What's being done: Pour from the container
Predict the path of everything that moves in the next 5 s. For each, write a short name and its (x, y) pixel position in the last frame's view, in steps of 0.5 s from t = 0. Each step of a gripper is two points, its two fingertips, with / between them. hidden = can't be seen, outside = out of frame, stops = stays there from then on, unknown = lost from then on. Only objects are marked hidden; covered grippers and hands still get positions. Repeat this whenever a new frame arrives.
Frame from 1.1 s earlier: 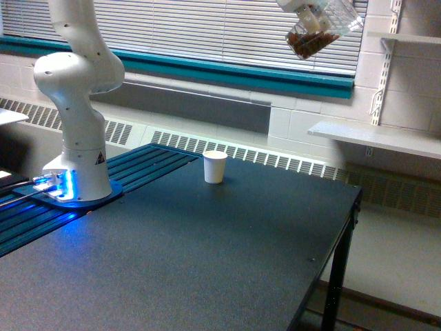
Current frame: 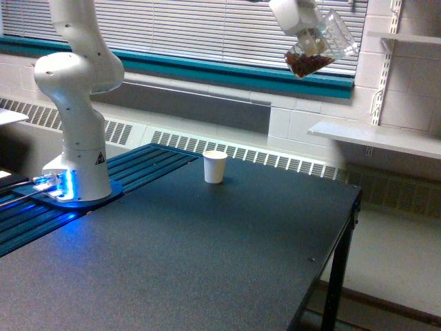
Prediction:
clear plastic cup: (322, 46) (312, 42) (299, 42) (273, 52) (251, 58) (234, 71) (217, 85) (212, 95) (206, 105) (203, 111) (201, 117)
brown beans: (306, 64) (298, 59) (287, 57) (262, 65) (241, 70) (223, 83) (205, 95) (200, 104) (195, 114) (193, 120) (193, 124)
gripper: (314, 53)/(315, 53) (314, 44)/(314, 44) (299, 46)/(299, 46) (273, 56)/(274, 56) (251, 61)/(252, 61) (231, 82)/(232, 82) (217, 89)/(218, 89) (207, 98)/(208, 98) (204, 110)/(205, 109) (201, 114)/(202, 114) (199, 118)/(200, 117)

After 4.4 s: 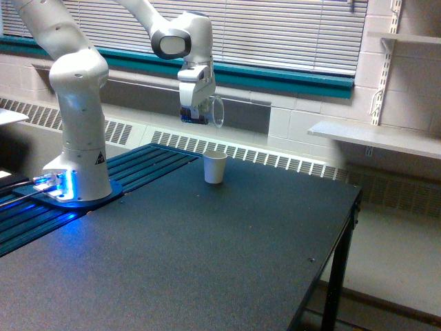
clear plastic cup: (203, 110) (202, 115) (200, 121) (200, 125) (201, 126) (202, 127) (203, 126) (204, 126) (205, 126) (208, 124) (208, 123)
brown beans: (193, 119) (193, 123) (192, 128) (197, 134) (203, 137) (208, 140) (212, 142) (212, 143) (214, 145) (212, 139) (214, 141)
gripper: (201, 114)/(202, 113) (199, 117)/(200, 116) (197, 122)/(198, 121) (197, 127)/(198, 126) (197, 129)/(198, 128) (199, 129)/(200, 128) (200, 128)/(201, 127) (200, 129)/(201, 128) (201, 129)/(202, 128) (204, 127)/(205, 125) (204, 126)/(206, 125)

